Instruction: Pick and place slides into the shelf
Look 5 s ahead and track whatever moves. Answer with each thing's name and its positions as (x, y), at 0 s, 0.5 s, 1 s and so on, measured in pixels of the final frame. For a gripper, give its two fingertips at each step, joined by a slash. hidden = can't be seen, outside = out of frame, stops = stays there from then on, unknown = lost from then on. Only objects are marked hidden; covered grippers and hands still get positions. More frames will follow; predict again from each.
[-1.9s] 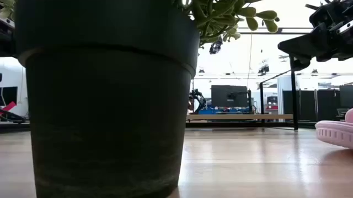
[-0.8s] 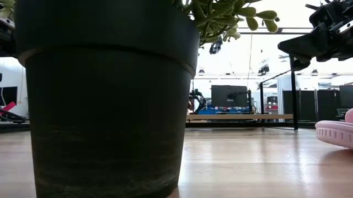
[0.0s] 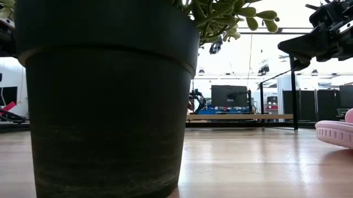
robot's left gripper: (83, 34)/(83, 34) (83, 34)/(83, 34) (83, 34)/(83, 34) (83, 34)/(83, 34) (85, 35)/(85, 35) (86, 19)/(86, 19) outside outside (96, 14)/(96, 14) (102, 29)/(102, 29) (101, 27)/(101, 27)
robot's right gripper: (279, 46)/(279, 46) (279, 46)/(279, 46) (279, 46)/(279, 46) (279, 46)/(279, 46) (279, 45)/(279, 45) (278, 43)/(278, 43) (278, 42)/(278, 43) (278, 38)/(278, 38) (281, 26)/(281, 26) (288, 18)/(288, 18) (300, 20)/(300, 20)

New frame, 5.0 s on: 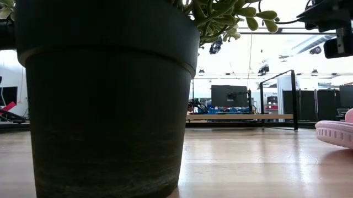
robot's right gripper: (300, 20)/(300, 20) (316, 21)/(316, 21) (341, 22)/(341, 22) outside outside outside outside outside outside outside outside

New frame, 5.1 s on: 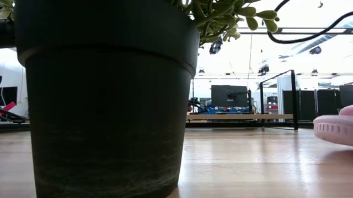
pink slide sandal: (340, 128) (338, 103) (334, 78) (319, 55) (290, 43) (259, 35) (244, 33) (243, 32) (243, 33) (242, 32) (242, 29)
robot's left gripper: (100, 22)/(100, 22) (100, 22)/(100, 22) (104, 29)/(104, 29) (122, 16)/(122, 16) (155, 8)/(156, 1) (183, 16)/outside (206, 22)/outside (207, 29)/outside (202, 42)/(207, 11) (207, 36)/(211, 5) (209, 30)/(211, 8)
robot's right gripper: outside outside outside (322, 31)/(322, 31) (289, 22)/(289, 22) (259, 13)/(259, 13) (249, 12)/(249, 12) (249, 11)/(249, 11) (246, 11)/(246, 11) (243, 8)/(243, 8) (236, 7)/(236, 7)

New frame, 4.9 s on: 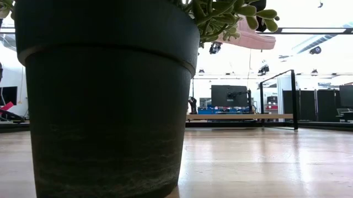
pink slide sandal: (241, 30) (246, 26) (242, 26) (238, 26) (222, 42) (208, 49) (194, 55) (185, 58) (184, 63) (181, 71) (177, 81)
robot's left gripper: (208, 33)/(212, 5) (210, 25)/(210, 22) (210, 28)/(210, 26) (210, 30)/(210, 28) (207, 40)/(207, 38) (201, 50)/(202, 49) (194, 55)/(195, 54) (192, 58)/(193, 57) (193, 67)/(193, 66) (191, 73)/(191, 71) (187, 81)/(187, 80)
robot's right gripper: (236, 6)/(236, 6) (235, 7)/(235, 7) (231, 8)/(231, 11) (226, 1)/(228, 13) (219, 11)/(223, 29) (221, 12)/(227, 27) outside/(240, 10) outside/(242, 7) outside/(242, 2) outside outside

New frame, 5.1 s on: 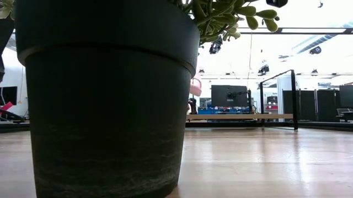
pink slide sandal: (176, 83) (173, 94) (172, 97) (170, 99) (169, 101) (169, 102) (170, 103) (171, 103) (172, 103) stops
robot's left gripper: (186, 81)/(187, 80) (181, 91)/(182, 90) (179, 93)/(179, 92) (178, 95)/(178, 94) (179, 98)/(181, 95) (177, 100)/(179, 97) (174, 105)/(180, 96) (175, 106)/(182, 96) (179, 101)/(185, 92) (174, 102)/(181, 93) (176, 104)/(183, 94)

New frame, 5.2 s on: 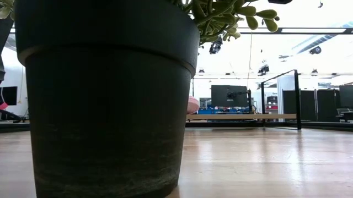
pink slide sandal: (175, 103) (178, 104) (184, 104) stops
robot's left gripper: (180, 101)/(188, 89) (180, 104)/(192, 86) (197, 74)/(203, 51) (176, 59)/(186, 37) (164, 28)/(170, 6) (159, 19)/outside stops

